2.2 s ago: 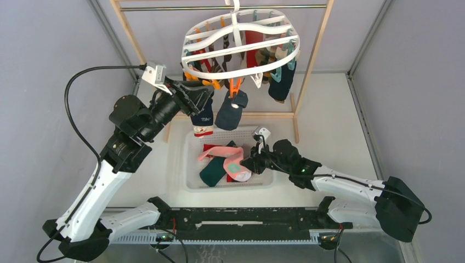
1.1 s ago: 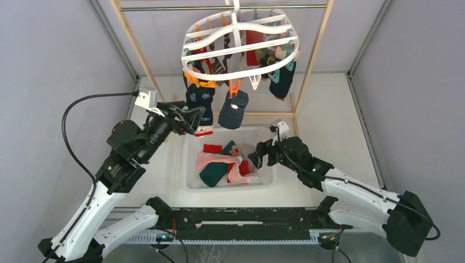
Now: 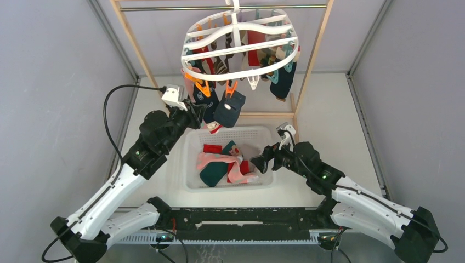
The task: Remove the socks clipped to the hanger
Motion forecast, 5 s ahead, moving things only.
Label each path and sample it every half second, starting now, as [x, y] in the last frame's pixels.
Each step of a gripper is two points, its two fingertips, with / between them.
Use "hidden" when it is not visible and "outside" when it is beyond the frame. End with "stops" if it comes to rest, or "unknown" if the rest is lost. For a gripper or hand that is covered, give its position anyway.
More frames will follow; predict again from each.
robot's left gripper: [202, 103]/[205, 104] [208, 103]/[208, 103] [211, 101]/[211, 101] [208, 105]/[208, 105] [206, 110]/[206, 110] [204, 113]/[204, 113] [202, 114]/[202, 114] [204, 116]/[204, 116] [205, 116]/[205, 116] [199, 112]/[208, 115] [190, 99]/[210, 104]
robot's right gripper: [251, 159]/[265, 151] [248, 163]/[260, 154] [236, 169]/[244, 158] [228, 166]/[235, 154] [210, 160]/[218, 147] [193, 151]/[202, 138] [201, 137]/[214, 125] [204, 133]/[218, 122] [208, 131]/[209, 130] stops

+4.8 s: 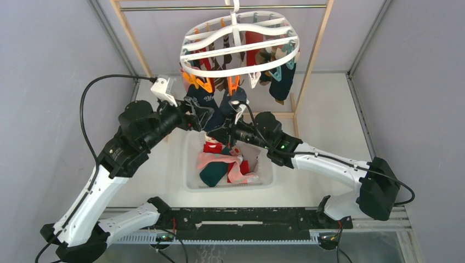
navy Santa sock with lettering: [206, 115] [208, 116] [210, 118] [211, 118] [211, 118] [211, 118] [211, 118] [223, 148] [235, 161] [238, 160] [241, 160]
robot's left gripper: [194, 104]/[212, 109] [188, 92]/[208, 96] [190, 90]/[205, 92] [189, 83]/[203, 83] [192, 80]/[205, 80] [194, 77]/[203, 76] [196, 76]/[200, 76] [196, 76]/[200, 76] [194, 79]/[199, 79] [190, 85]/[202, 85] [184, 94]/[197, 94]
robot's right gripper: [208, 132]/[208, 132] [209, 133]/[209, 133] [210, 137]/[210, 137] [210, 138]/[210, 138] [210, 138]/[210, 138] [211, 139]/[211, 139] [211, 139]/[211, 139] [218, 159]/[218, 159] [230, 163]/[230, 163] [237, 167]/[239, 166] [236, 170]/[243, 166]

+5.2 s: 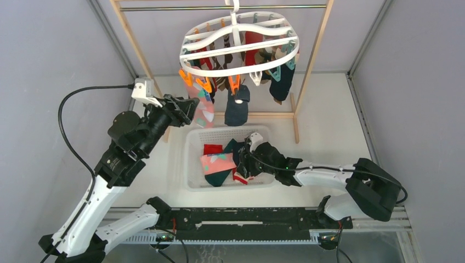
white oval clip hanger: [239, 44] [235, 44] [232, 44] [230, 45] stops
slate blue ankle sock: [237, 106] [215, 110] [220, 105] [209, 104] [205, 101] [203, 98] [201, 98] [202, 99] [203, 100] [205, 102] [207, 102]
olive striped sock with mustard toe: [278, 78] [280, 81] [280, 84] [279, 85] [278, 88] stops
robot's left gripper: [184, 98]/[198, 98] [184, 107]/[199, 108] [185, 114]/[204, 115] [188, 114]/[207, 115] [196, 107]/[215, 110] [208, 107]/[211, 107] [209, 107]/[209, 107] [209, 108]/[209, 108] [210, 109]/[210, 109] [212, 112]/[212, 112] [210, 113]/[215, 115]
robot's right gripper: [237, 169]/[246, 163] [238, 164]/[252, 156] [244, 159]/[257, 150] [244, 147]/[256, 139] [243, 148]/[254, 139] [243, 148]/[254, 140] [242, 145]/[253, 137] [226, 131]/[237, 123] [212, 130]/[223, 119] [206, 119]/[216, 111] [211, 117]/[211, 117]

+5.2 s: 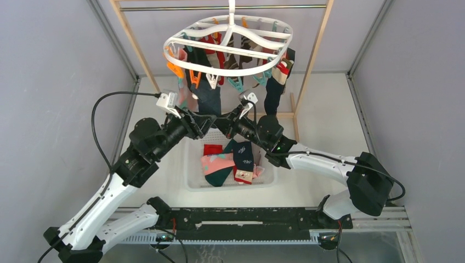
slate blue ankle sock: [208, 102] [209, 106] [211, 109] [212, 110] [213, 110] [215, 110] [216, 110] [216, 114] [218, 134] [221, 154] [225, 156]
robot's left gripper: [207, 113]/[215, 116] [195, 115]/[210, 118] [191, 99]/[204, 101] [193, 88]/[206, 90] [194, 83]/[209, 86] [199, 80]/[216, 83] [198, 80]/[214, 82] [205, 80]/[211, 80] [205, 79]/[211, 80] [199, 81]/[212, 82] [195, 101]/[212, 103]
robot's right gripper: [211, 118]/[211, 118] [210, 122]/[210, 122] [212, 123]/[212, 123] [213, 123]/[213, 123] [213, 122]/[213, 122] [218, 122]/[218, 122] [218, 123]/[218, 123] [218, 123]/[218, 123] [224, 137]/[224, 137] [223, 152]/[223, 152] [230, 165]/[240, 158]

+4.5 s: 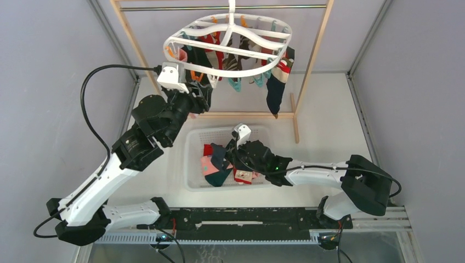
olive striped sock with mustard toe: [276, 89] [274, 98] [273, 98] [271, 103] [269, 106] [266, 106] stops
robot's left gripper: [197, 83]/[212, 84] [194, 103]/[211, 105] [185, 119]/[208, 122] [188, 133]/[209, 135] [188, 149]/[207, 151] [190, 151]/[209, 152] [186, 151]/[204, 152] [188, 152]/[206, 154] [192, 152]/[210, 154] stops
robot's right gripper: [223, 153]/[223, 153] [232, 165]/[243, 158] [243, 167]/[258, 158] [251, 173]/[266, 164] [255, 178]/[268, 170] [258, 180]/[270, 173] [255, 175]/[268, 169] [253, 157]/[262, 153] [257, 144]/[260, 143] [253, 130]/[260, 128] [255, 124]/[269, 122]

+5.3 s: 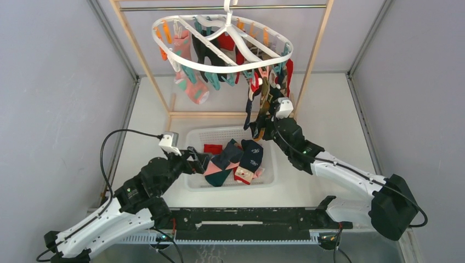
olive striped sock with mustard toe: [264, 108] [264, 107] [270, 112] [274, 118] [274, 124] [272, 125] [270, 126] [263, 126] [261, 127] stops
robot's left gripper: [193, 151]/[211, 153] [195, 151]/[213, 153] [207, 148]/[224, 154] [213, 148]/[228, 155] [213, 148]/[228, 156] [212, 148]/[227, 156] [223, 149]/[235, 159] [232, 149]/[243, 161] [236, 150]/[247, 161] [243, 153]/[246, 157] [244, 154]/[244, 154]
robot's right gripper: [252, 123]/[268, 121] [260, 120]/[260, 120] [263, 121]/[263, 121] [262, 136]/[262, 136] [265, 144]/[265, 144] [262, 146]/[262, 146] [254, 144]/[254, 144] [246, 144]/[246, 144] [243, 146]/[243, 146] [242, 147]/[242, 147] [242, 147]/[245, 145]

